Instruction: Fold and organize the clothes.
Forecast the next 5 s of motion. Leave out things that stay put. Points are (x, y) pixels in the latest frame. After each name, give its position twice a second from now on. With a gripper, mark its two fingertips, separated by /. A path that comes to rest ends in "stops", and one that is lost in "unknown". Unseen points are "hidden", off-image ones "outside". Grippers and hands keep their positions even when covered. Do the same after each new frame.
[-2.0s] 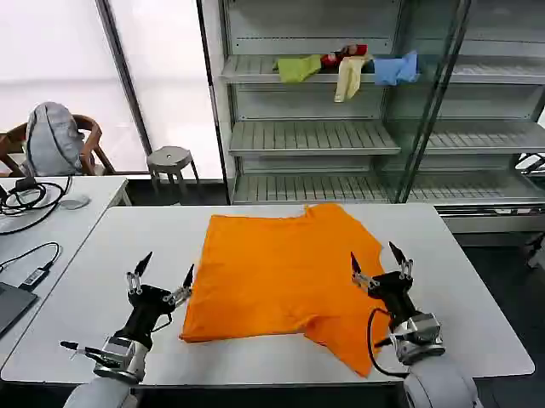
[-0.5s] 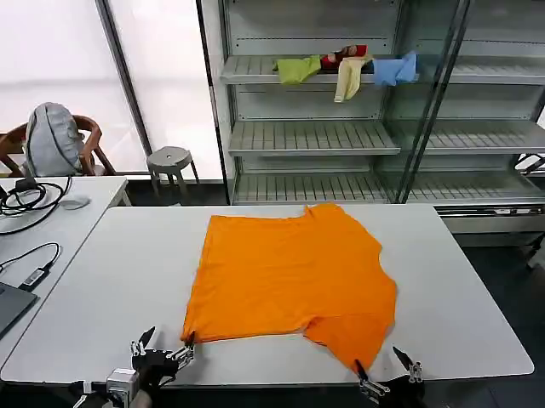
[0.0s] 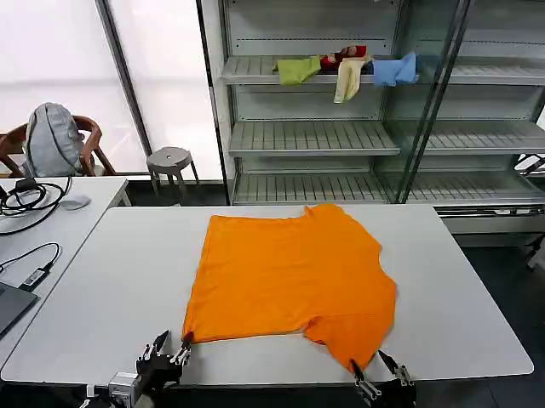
orange T-shirt: (293, 280) (293, 280) (294, 275) (295, 269) (294, 262) (292, 259) (292, 257) stops
robot's left gripper: (181, 331)/(182, 332) (189, 329)/(190, 329) (199, 299)/(199, 299) (200, 278)/(201, 278) (197, 268)/(198, 268) (193, 265)/(193, 265) (195, 262)/(195, 262) (194, 260)/(195, 260) (190, 258)/(198, 259) (177, 259)/(203, 262) (177, 274)/(204, 278)
robot's right gripper: (362, 363)/(362, 363) (357, 353)/(357, 353) (363, 309)/(363, 309) (359, 277)/(359, 277) (352, 264)/(352, 264) (354, 258)/(354, 258) (355, 247)/(355, 247) (353, 246)/(353, 246) (338, 253)/(366, 245) (344, 256)/(372, 248) (369, 271)/(399, 264)

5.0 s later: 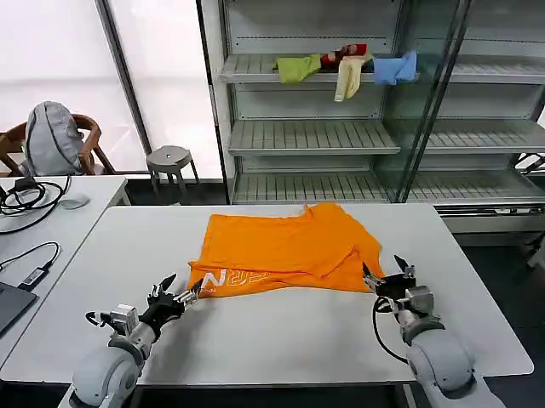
orange T-shirt: (291, 254) (291, 254) (291, 254) (290, 254) (293, 258) (301, 266) (310, 272) (317, 274) stops
robot's left gripper: (177, 274)/(204, 278) (179, 283)/(207, 287) (187, 285)/(187, 285) (192, 288)/(193, 288) (186, 292)/(187, 292) (179, 311)/(180, 311) (163, 306)/(195, 311) (160, 299)/(193, 304) (169, 271)/(201, 279) (182, 235)/(210, 242) (203, 217)/(228, 222)
robot's right gripper: (369, 271)/(399, 264) (370, 280)/(399, 274) (376, 279)/(376, 279) (373, 283)/(373, 283) (378, 290)/(378, 290) (386, 306)/(386, 306) (399, 311)/(399, 311) (400, 303)/(430, 289) (403, 257)/(436, 250) (361, 222)/(389, 219) (353, 211)/(378, 209)

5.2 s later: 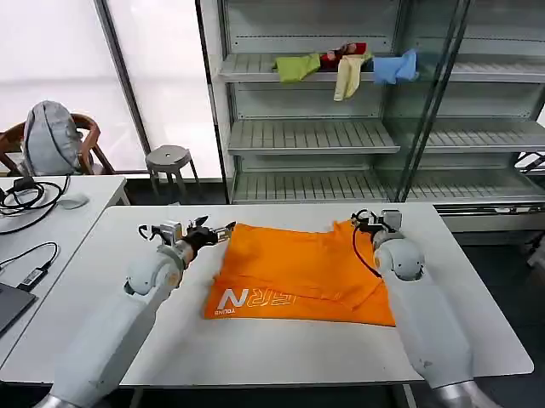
orange T-shirt: (318, 275) (318, 275) (318, 275) (318, 275) (317, 275) (314, 276) (312, 280) (312, 286) stops
robot's left gripper: (212, 213)/(236, 218) (224, 218)/(246, 222) (237, 222)/(239, 222) (241, 224)/(241, 224) (241, 223)/(241, 223) (233, 220)/(234, 220) (232, 232)/(232, 232) (230, 251)/(231, 251) (218, 257)/(242, 265) (209, 254)/(234, 262) (210, 264)/(238, 268)
robot's right gripper: (353, 212)/(378, 211) (351, 216)/(375, 215) (357, 219)/(357, 219) (356, 220)/(356, 220) (356, 218)/(356, 218) (363, 212)/(363, 212) (374, 224)/(374, 224) (377, 248)/(377, 248) (366, 261)/(394, 257) (370, 262)/(400, 256) (378, 264)/(411, 257)

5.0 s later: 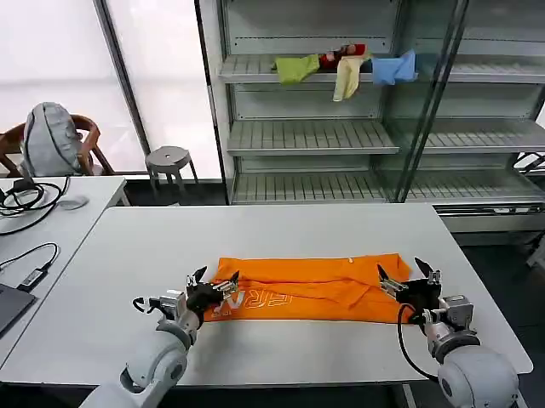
orange T-shirt: (312, 289) (312, 289) (303, 289) (288, 288) (269, 286) (232, 281) (253, 284) (272, 283) stops
robot's left gripper: (210, 264)/(238, 268) (212, 273)/(238, 274) (230, 278)/(230, 278) (230, 280)/(230, 280) (175, 265)/(176, 265) (157, 240)/(157, 240) (231, 247)/(231, 247) (277, 251)/(278, 251) (284, 244)/(285, 244) (281, 245)/(310, 249) (274, 226)/(303, 229)
robot's right gripper: (378, 264)/(411, 257) (377, 265)/(410, 258) (376, 266)/(409, 259) (374, 267)/(406, 259) (371, 264)/(403, 257) (376, 264)/(410, 256) (387, 265)/(422, 258) (394, 265)/(430, 258) (392, 266)/(427, 258) (391, 265)/(426, 258) (386, 263)/(421, 255)

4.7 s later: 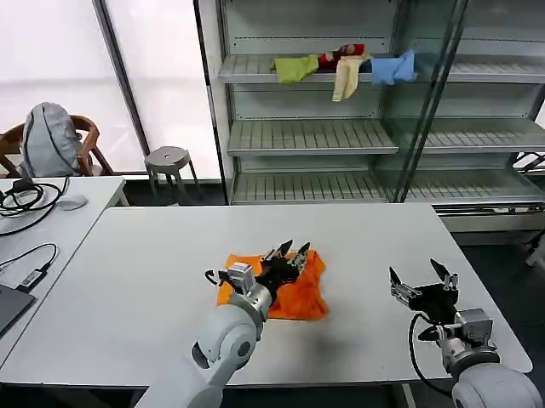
orange T-shirt: (274, 286) (274, 286) (274, 286) (274, 286) (274, 286) (275, 286) (266, 285) (200, 284) (122, 272) (177, 280) (232, 288)
robot's left gripper: (287, 238)/(316, 242) (249, 229)/(279, 232) (220, 265)/(249, 266) (215, 271)/(244, 272) (217, 275)/(241, 276) (235, 282)/(236, 282) (232, 283)/(232, 283) (163, 264)/(163, 264) (107, 231)/(108, 231) (230, 257)/(231, 257) (282, 252)/(311, 267)
robot's right gripper: (390, 265)/(425, 258) (387, 259)/(422, 251) (384, 258)/(419, 251) (385, 261)/(421, 253) (383, 261)/(419, 253) (383, 262)/(418, 254) (380, 263)/(415, 255) (372, 259)/(406, 251) (372, 257)/(407, 248) (380, 262)/(415, 253) (395, 247)/(432, 238)

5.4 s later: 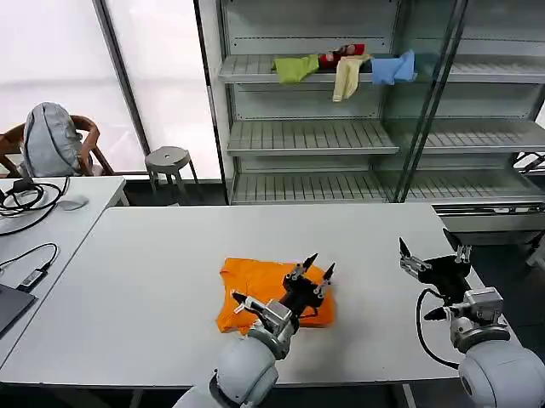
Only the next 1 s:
robot's left gripper: (311, 251)/(341, 268) (246, 221)/(277, 233) (170, 215)/(203, 225)
robot's right gripper: (400, 237)/(438, 228) (393, 232)/(430, 224) (385, 232)/(420, 223)

